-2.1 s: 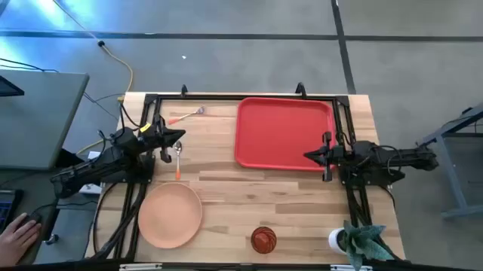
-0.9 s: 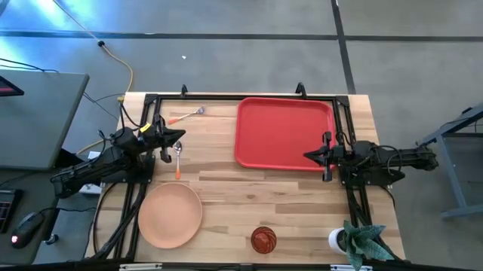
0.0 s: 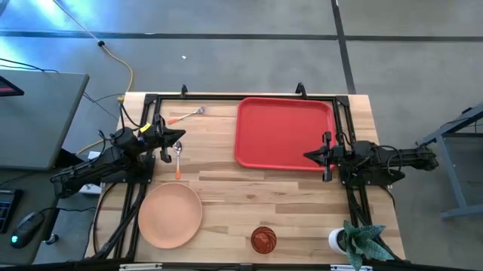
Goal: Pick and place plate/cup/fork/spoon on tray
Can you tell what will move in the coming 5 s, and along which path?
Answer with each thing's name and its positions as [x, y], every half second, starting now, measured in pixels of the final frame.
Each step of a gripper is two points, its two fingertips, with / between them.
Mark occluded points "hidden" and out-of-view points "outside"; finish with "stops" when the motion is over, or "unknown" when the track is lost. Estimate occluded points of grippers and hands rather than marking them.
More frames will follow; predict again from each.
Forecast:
robot's left gripper: [185, 131]/[185, 131] [185, 131]/[185, 131] [185, 131]/[185, 131] [183, 125]/[183, 125] [180, 118]/[180, 118] [181, 120]/[181, 120] [188, 127]/[188, 127] [192, 128]/[192, 128] [200, 125]/[201, 128] [204, 121]/[205, 125] [208, 138]/[210, 142]
robot's right gripper: [304, 155]/[304, 155] [304, 155]/[304, 155] [304, 155]/[304, 155] [305, 147]/[305, 147] [313, 128]/[313, 128] [311, 130]/[311, 130] [309, 133]/[310, 132] [311, 131]/[311, 130] [313, 131]/[312, 129] [325, 119]/[324, 117] [310, 126]/[311, 124]

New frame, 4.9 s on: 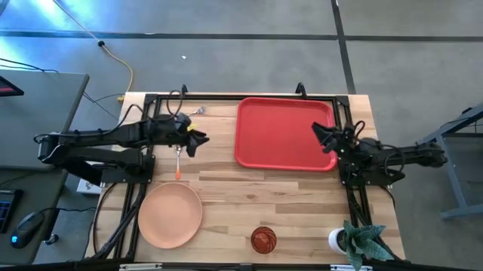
peach round plate: [171, 215] [171, 215] [171, 215] [171, 215] [171, 215] [178, 215] [187, 214] [196, 213] [232, 174] [274, 125] [286, 125]
robot's left gripper: [207, 135]/[209, 139] [212, 140]/[214, 144] [207, 157]/[209, 162] [191, 170]/[193, 174] [186, 176]/[187, 182] [182, 183]/[181, 189] [181, 190]/[181, 191] [188, 187]/[188, 187] [216, 158]/[216, 158] [252, 108]/[252, 108] [261, 121]/[261, 121]
robot's right gripper: [312, 126]/[313, 124] [308, 117]/[311, 115] [291, 130]/[294, 126] [277, 135]/[280, 132] [275, 132]/[279, 128] [275, 134]/[279, 130] [275, 136]/[278, 132] [277, 133]/[280, 129] [286, 121]/[289, 118] [291, 112]/[293, 109] [295, 117]/[298, 113]

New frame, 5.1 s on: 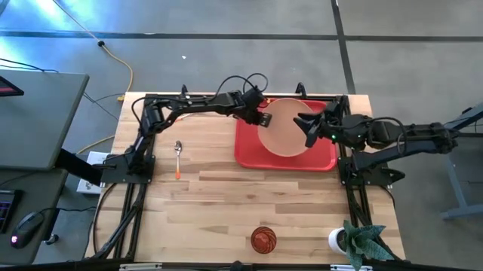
robot's left gripper: [261, 122]/[262, 122] [261, 124]/[262, 124] [261, 123]/[264, 125] [255, 110]/[259, 113] [254, 81]/[258, 85] [253, 82]/[257, 86] [239, 83]/[243, 88] [245, 90]/[249, 95] [245, 95]/[249, 100] [233, 105]/[236, 110] [214, 108]/[217, 113]
robot's right gripper: [295, 119]/[298, 115] [296, 124]/[300, 120] [297, 125]/[301, 121] [297, 125]/[301, 121] [294, 133]/[297, 128] [294, 129]/[298, 124] [295, 117]/[299, 113] [294, 119]/[297, 115] [297, 119]/[303, 117] [290, 124]/[296, 122] [275, 123]/[280, 121]

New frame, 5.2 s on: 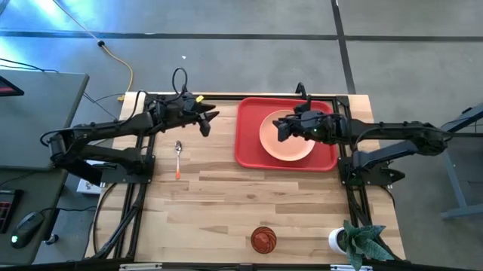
robot's left gripper: [216, 106]/[219, 111] [214, 102]/[217, 107] [211, 97]/[214, 102] [211, 93]/[214, 98] [218, 98]/[221, 102] [220, 103]/[223, 107] [220, 108]/[223, 112] [221, 114]/[224, 118] [242, 115]/[245, 118] [265, 126]/[267, 128] [265, 132]/[267, 134]
robot's right gripper: [273, 121]/[278, 120] [273, 112]/[278, 111] [276, 108]/[280, 108] [273, 113]/[277, 112] [270, 127]/[274, 125] [269, 132]/[273, 130] [269, 132]/[273, 129] [271, 131]/[276, 128] [287, 127]/[293, 124] [295, 136]/[301, 134] [294, 139]/[301, 137]

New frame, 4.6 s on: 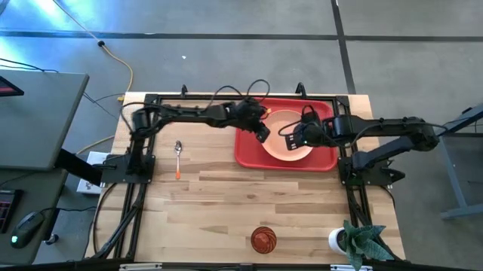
robot's left gripper: [267, 128]/[268, 130] [265, 132]/[266, 134] [259, 115]/[260, 117] [226, 130]/[226, 130] [214, 122]/[214, 122] [207, 109]/[208, 110] [199, 140]/[203, 144] [191, 143]/[196, 144] [229, 149]/[232, 150] [252, 175]/[254, 179] [265, 214]/[265, 219]
robot's right gripper: [295, 137]/[301, 135] [293, 141]/[300, 139] [296, 139]/[303, 136] [297, 142]/[303, 139] [295, 150]/[300, 146] [282, 143]/[287, 138] [291, 131]/[298, 126] [275, 140]/[280, 136] [280, 133]/[286, 127] [293, 134]/[299, 129] [306, 138]/[312, 133]

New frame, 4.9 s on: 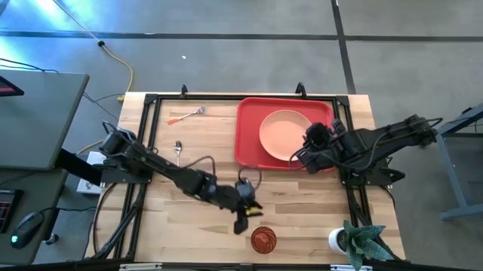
red translucent cup: [263, 240] [263, 240] [263, 240] [258, 235] [252, 230] [259, 209] [246, 139] [242, 104] [247, 105] [250, 109] [251, 109]
robot's left gripper: [263, 210]/[263, 215] [264, 220]/[264, 225] [263, 223]/[263, 232] [262, 218]/[263, 227] [258, 220]/[258, 225] [257, 197]/[257, 197] [244, 128]/[244, 128] [239, 94]/[239, 95] [245, 102]/[245, 102] [247, 102]/[249, 105] [252, 83]/[255, 90]
robot's right gripper: [304, 137]/[310, 131] [309, 155]/[315, 150] [307, 170]/[313, 166] [307, 172]/[313, 167] [314, 165]/[320, 160] [312, 156]/[319, 151] [311, 146]/[318, 142] [313, 130]/[320, 129] [311, 128]/[318, 127] [310, 128]/[318, 128] [307, 124]/[314, 123]

